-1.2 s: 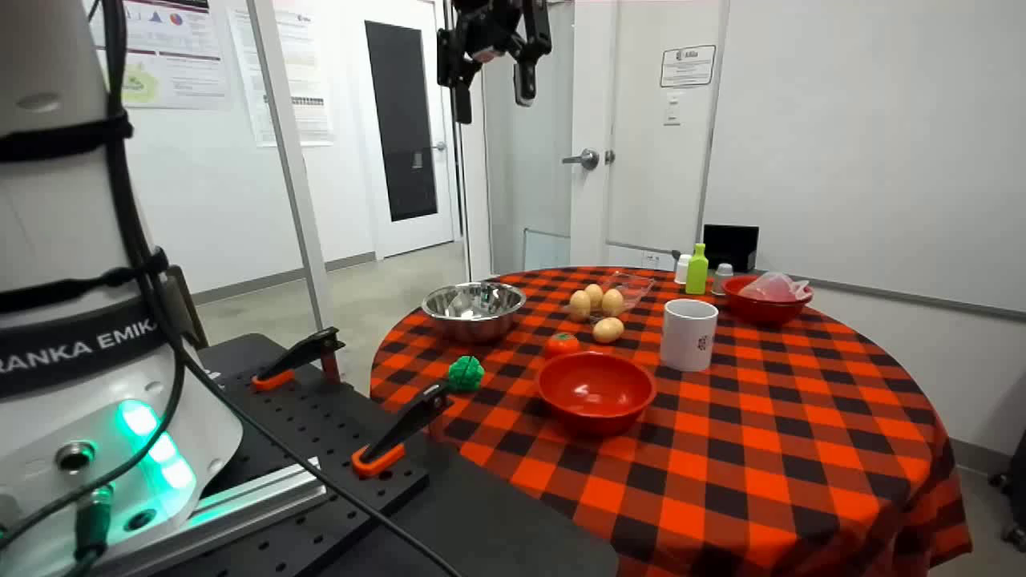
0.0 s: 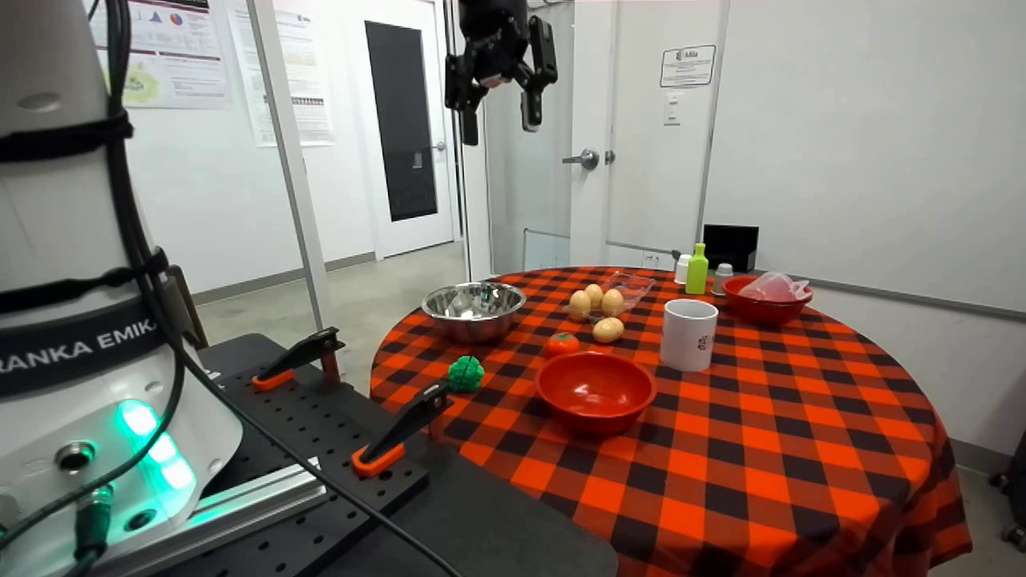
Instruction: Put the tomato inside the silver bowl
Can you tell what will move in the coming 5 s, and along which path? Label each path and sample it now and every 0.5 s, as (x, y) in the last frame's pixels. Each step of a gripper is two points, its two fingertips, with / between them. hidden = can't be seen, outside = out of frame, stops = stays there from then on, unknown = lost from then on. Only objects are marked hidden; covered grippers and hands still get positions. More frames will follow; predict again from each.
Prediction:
gripper: (534, 131)/(477, 146) (559, 189)/(504, 194) (582, 235)/(529, 233) (577, 273)/(528, 264) (570, 295)/(525, 284) (568, 308)/(525, 298) (575, 319)/(534, 309) (577, 333)/(536, 322) (583, 345)/(542, 333) (580, 354)/(546, 344) (576, 356)/(549, 347)

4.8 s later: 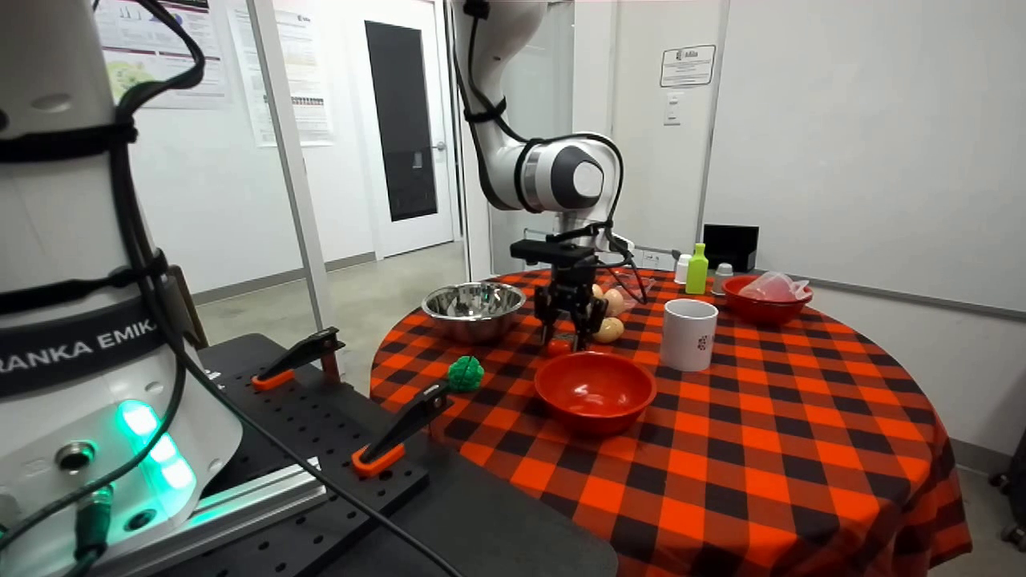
red tomato: (561, 348) (560, 339) (554, 298) (529, 281) (502, 269) (479, 278) (478, 305) (481, 317) hidden hidden hidden
gripper: (576, 355)/(549, 347) (575, 346)/(548, 338) (571, 300)/(543, 298) (549, 271)/(519, 271) (521, 268)/(491, 269) (495, 279)/(465, 279) (494, 307)/(465, 305) (496, 319)/(468, 317) (504, 316)/(463, 312) (503, 315)/(461, 311) (505, 296)/(462, 293)

